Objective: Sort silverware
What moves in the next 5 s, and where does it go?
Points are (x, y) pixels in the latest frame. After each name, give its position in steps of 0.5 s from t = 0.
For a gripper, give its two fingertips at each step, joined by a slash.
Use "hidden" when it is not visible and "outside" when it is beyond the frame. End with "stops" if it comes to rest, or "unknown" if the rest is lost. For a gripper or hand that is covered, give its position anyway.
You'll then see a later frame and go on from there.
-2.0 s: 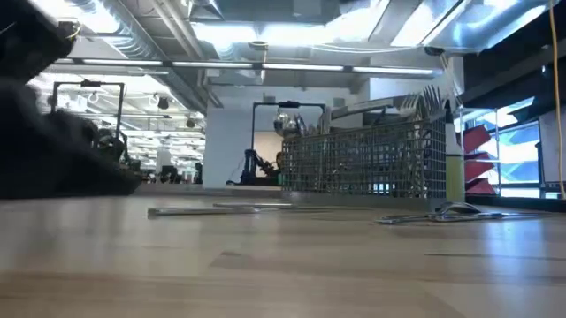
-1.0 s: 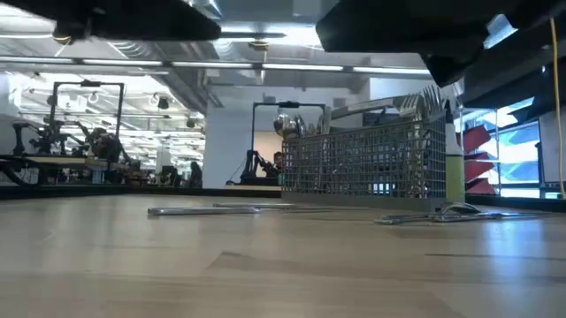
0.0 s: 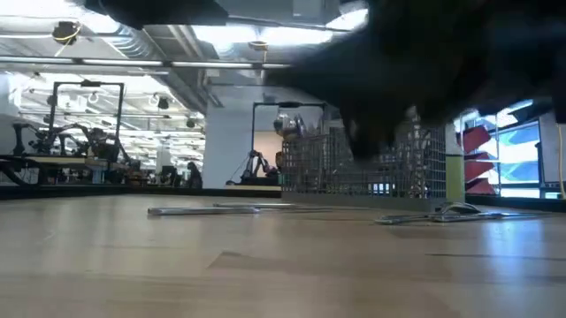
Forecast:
silver table knife: (248, 21) (252, 14) (251, 3) hidden (255, 4) (250, 15) (266, 26) (296, 32) (327, 39) (335, 81) (341, 123)
left gripper: (225, 20)/(226, 15) (230, 13)/(232, 8) (232, 2)/(234, 0) (236, 1)/(237, 0) (240, 2)/(242, 0) outside outside outside (216, 178)/(219, 170) (214, 181)/(218, 173) (210, 185)/(213, 178)
right gripper: (265, 80)/(267, 73) (262, 52)/(259, 34) (260, 32)/(256, 3) (255, 27)/(258, 1) (252, 17)/(255, 1) (249, 17)/(249, 9) (265, 26)/(265, 20) (295, 33)/(298, 29) (324, 40)/(330, 38) (333, 75)/(341, 75) (332, 95)/(345, 96)

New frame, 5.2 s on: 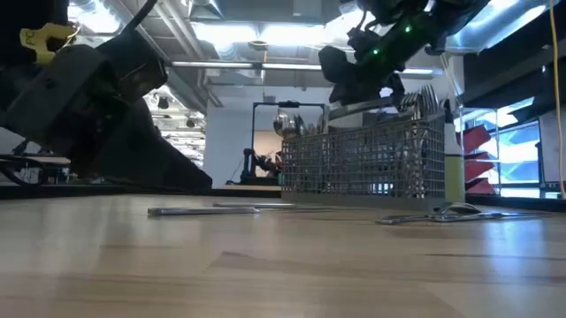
left gripper: (209, 187)/(211, 180) (224, 164)/(228, 155) (233, 149)/(238, 141) (227, 159)/(232, 152) (221, 169)/(226, 162) (218, 175)/(222, 167) (218, 174)/(222, 167) (218, 173)/(223, 166) (210, 180)/(219, 172) (197, 192)/(212, 182) (180, 218)/(199, 198)
right gripper: (332, 102)/(347, 104) (299, 19)/(315, 27) (279, 132)/(275, 125) (281, 158)/(277, 153) (282, 185)/(280, 180) (284, 204)/(282, 199) (287, 211)/(284, 206) (291, 218)/(286, 212) (297, 222)/(292, 215) (307, 224)/(301, 217) (309, 224)/(302, 217)

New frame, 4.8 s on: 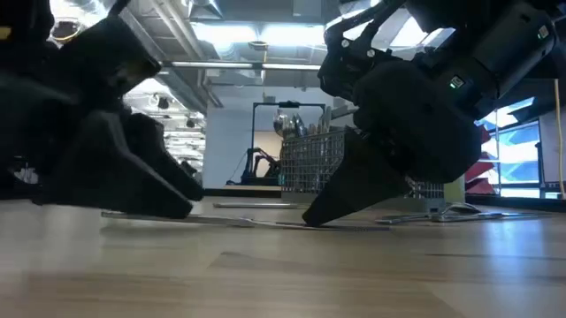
silver table knife: (245, 222) (243, 222) (243, 222) (243, 222) (243, 222) (241, 221) (239, 221) (237, 211) (231, 165) (226, 127) hidden
left gripper: (188, 212)/(203, 194) (168, 224)/(193, 203) (150, 220)/(174, 209) (157, 222)/(181, 209) (160, 222)/(183, 210) (163, 221)/(181, 211) (166, 220)/(178, 212) (172, 212)/(179, 203) (194, 170)/(195, 161) (210, 136)/(207, 126) outside
right gripper: (310, 224)/(304, 217) (307, 224)/(300, 217) (307, 224)/(300, 217) (306, 224)/(299, 217) (305, 224)/(298, 217) (298, 198)/(293, 191) (292, 171)/(287, 164) (287, 150)/(283, 143) outside outside outside

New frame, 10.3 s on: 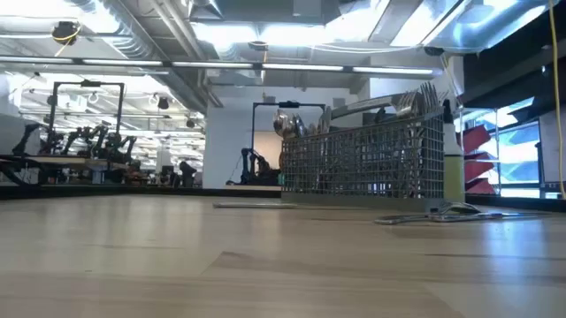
silver table knife: hidden hidden hidden hidden hidden hidden hidden (252, 32) (285, 53) (315, 51) (331, 106)
left gripper: outside outside outside outside outside outside outside (203, 108)/(205, 99) (201, 131)/(206, 124) (197, 148)/(205, 140) (198, 148)/(206, 141)
right gripper: outside outside outside outside outside outside outside (248, 35)/(256, 36) (279, 59)/(288, 61) (309, 57)/(318, 59) (325, 89)/(338, 90)

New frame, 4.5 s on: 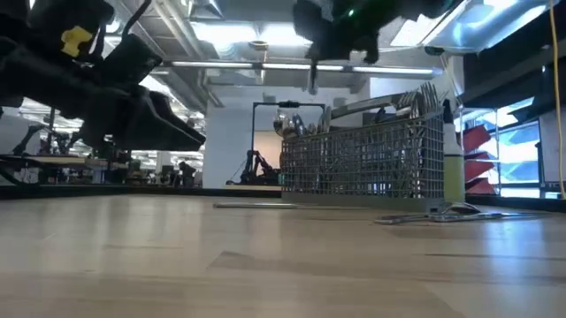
silver table knife: (315, 51) (331, 106) (330, 142) (328, 146) (328, 148) (328, 148) (328, 148) (328, 148) (328, 148) hidden hidden
silver table knife: (288, 207) (288, 207) (288, 207) (288, 207) (288, 207) (288, 207) (288, 207) (270, 207) (210, 208) (205, 209) (200, 209)
left gripper: (197, 148)/(205, 140) (198, 148)/(206, 141) (198, 146)/(206, 141) (212, 142)/(219, 137) (255, 156)/(258, 152) (277, 206)/(274, 200) (275, 207)/(275, 202) (252, 207)/(253, 202) (187, 208)/(190, 203) (176, 208)/(181, 203) (165, 208)/(172, 203)
right gripper: (309, 57)/(318, 59) (325, 89)/(338, 90) (314, 74)/(341, 79) (290, 32)/(311, 36) (313, 80)/(310, 76) (316, 80)/(312, 75) (316, 79)/(312, 74) (281, 112)/(278, 107) (245, 146)/(241, 140) (248, 178)/(244, 173) (251, 211)/(247, 206)

